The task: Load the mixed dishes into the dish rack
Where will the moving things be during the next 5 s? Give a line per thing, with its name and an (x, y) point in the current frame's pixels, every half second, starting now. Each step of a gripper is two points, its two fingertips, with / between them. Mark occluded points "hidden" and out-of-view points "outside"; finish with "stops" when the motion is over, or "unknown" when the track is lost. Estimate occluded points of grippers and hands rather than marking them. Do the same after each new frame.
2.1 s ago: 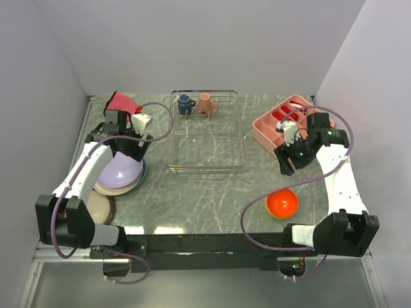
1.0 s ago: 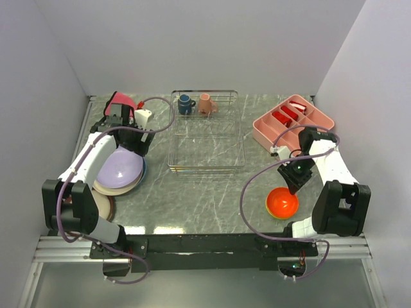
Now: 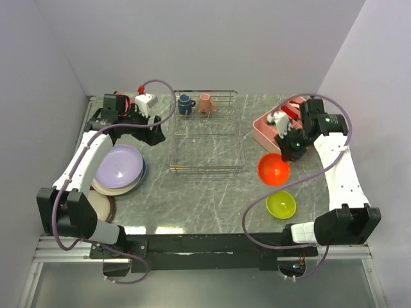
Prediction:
orange bowl: (274, 169) (239, 119) (229, 119) hidden (224, 148) (226, 143) (221, 148) (218, 160) stops
robot's left gripper: (151, 129)/(165, 138) (152, 120)/(167, 122) (159, 126)/(159, 126) (159, 132)/(159, 132) (153, 131)/(153, 131) (149, 127)/(149, 127) (147, 125)/(147, 125) (147, 124)/(147, 124) (143, 121)/(143, 121) stops
robot's right gripper: (283, 159)/(283, 159) (251, 113)/(251, 113) (245, 115)/(245, 115) (239, 120)/(239, 120) (238, 136)/(238, 136) (237, 138)/(237, 138) (221, 152)/(226, 146) (188, 154)/(204, 140) (191, 157)/(202, 148) (204, 167)/(211, 161) (207, 165)/(209, 164)

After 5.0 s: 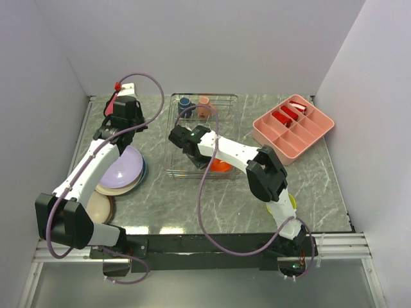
orange bowl: (220, 159) (220, 159) (220, 159) (221, 159) (217, 154) (201, 146) (178, 141) (170, 144) (176, 149) (177, 151) (183, 151)
robot's left gripper: (140, 121)/(140, 121) (142, 117)/(142, 117) (135, 117)/(135, 117) (127, 116)/(127, 116) (129, 120)/(129, 120) (132, 124)/(134, 124) (133, 130)/(133, 130) (132, 130)/(132, 130) (134, 131)/(134, 131) (138, 132)/(138, 132) (141, 132)/(141, 132)
robot's right gripper: (207, 165)/(209, 164) (195, 147)/(195, 147) (206, 170)/(212, 166) (208, 169)/(214, 164) (207, 160)/(207, 160) (196, 143)/(196, 143) (173, 136)/(173, 136) (172, 139)/(172, 139) (179, 143)/(179, 143) (178, 145)/(178, 145) (184, 142)/(187, 145)

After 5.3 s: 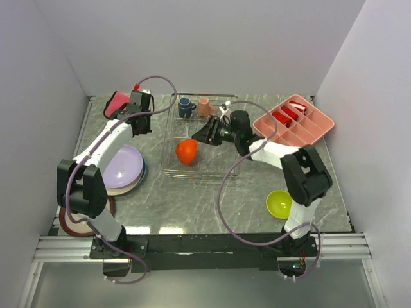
orange bowl: (186, 151) (195, 156) (199, 158) stops
lime green bowl: (281, 205) (281, 205) (281, 205) (281, 205) (281, 204) (281, 204) (263, 178) (231, 165) (200, 149) (176, 140) (180, 145)
robot's left gripper: (143, 130)/(143, 130) (140, 122)/(144, 122) (133, 119)/(155, 120) (134, 123)/(155, 125) (131, 123)/(152, 124) (130, 123)/(151, 124) (129, 124)/(150, 124) (127, 123)/(148, 124) (119, 125)/(140, 126) (117, 130)/(138, 133) (119, 135)/(139, 139)
robot's right gripper: (192, 137)/(196, 139) (232, 143)/(240, 137) (274, 211)/(279, 201) (274, 214)/(278, 203) (271, 216)/(275, 206) (270, 214)/(272, 209) (261, 182)/(261, 182) (232, 165)/(232, 165) (195, 140)/(195, 140) (178, 133)/(178, 133) (178, 134)/(178, 134)

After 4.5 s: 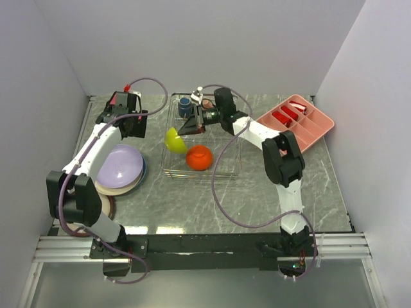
orange bowl: (199, 158) (202, 159) (207, 160) (209, 161) (209, 161) (209, 161) (212, 162) (218, 165) (221, 167) stops
lime green bowl: (175, 141) (180, 146) (182, 152) (182, 154) (182, 154) (182, 154) (188, 150) (180, 143) (174, 140) (178, 144) (181, 145)
robot's left gripper: (117, 130)/(138, 133) (119, 135)/(139, 139) (121, 137)/(140, 141) (121, 136)/(142, 139) (120, 136)/(141, 138) (117, 140)/(139, 142) (118, 139)/(139, 141) (122, 135)/(142, 137) stops
robot's right gripper: (178, 133)/(178, 133) (178, 134)/(178, 134) (183, 143)/(184, 143) (179, 144)/(182, 137) (182, 166)/(185, 156) (171, 167)/(174, 162) (176, 158)/(176, 158) (179, 140)/(179, 140) (174, 133)/(174, 133) (177, 137)/(177, 137) (181, 139)/(181, 139)

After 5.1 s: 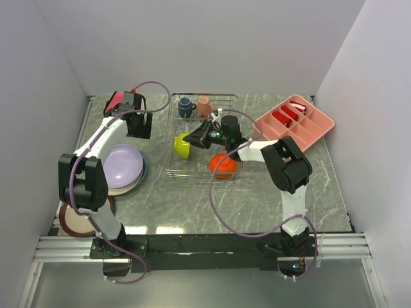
lime green bowl: (182, 146) (193, 141) (202, 144) (210, 147) stops
robot's left gripper: (125, 135)/(145, 137) (128, 130)/(148, 132) (126, 125)/(147, 125) (127, 126)/(148, 127) (121, 97)/(145, 100) (72, 137)/(98, 138) (70, 166)/(93, 162) (74, 173)/(96, 168) (78, 177)/(99, 174) stops
robot's right gripper: (184, 139)/(185, 140) (201, 131)/(207, 133) (211, 143)/(214, 143) (206, 130)/(209, 129) (229, 114)/(242, 107) (198, 113)/(211, 104) (139, 135)/(150, 129) (135, 153)/(145, 149) (135, 157)/(142, 154) (136, 158)/(139, 156) (140, 159)/(140, 159)

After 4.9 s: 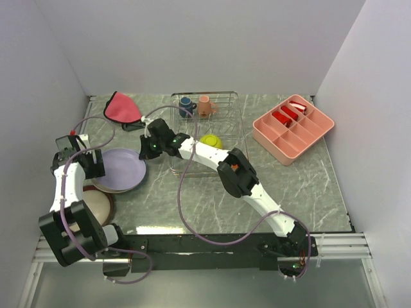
lavender plate: (120, 169) (120, 160) (124, 133) (181, 100) (221, 90) (239, 88) (246, 92) (246, 96) (241, 100) (239, 104) (237, 105)
robot's left gripper: (80, 178)/(100, 174) (73, 166)/(95, 162) (76, 145)/(98, 141) (102, 112)/(117, 113) (121, 112)/(134, 113) (124, 115)/(136, 117) (122, 117)/(134, 118) (121, 117)/(133, 118) (121, 120)/(133, 120) stops
robot's right gripper: (140, 159)/(140, 159) (141, 150)/(141, 150) (143, 115)/(143, 115) (195, 89)/(195, 89) (245, 79)/(245, 79) (256, 85)/(256, 85) (258, 84)/(258, 84) (256, 86)/(256, 86) (249, 90)/(249, 90) (247, 91)/(247, 91) (235, 90)/(235, 90)

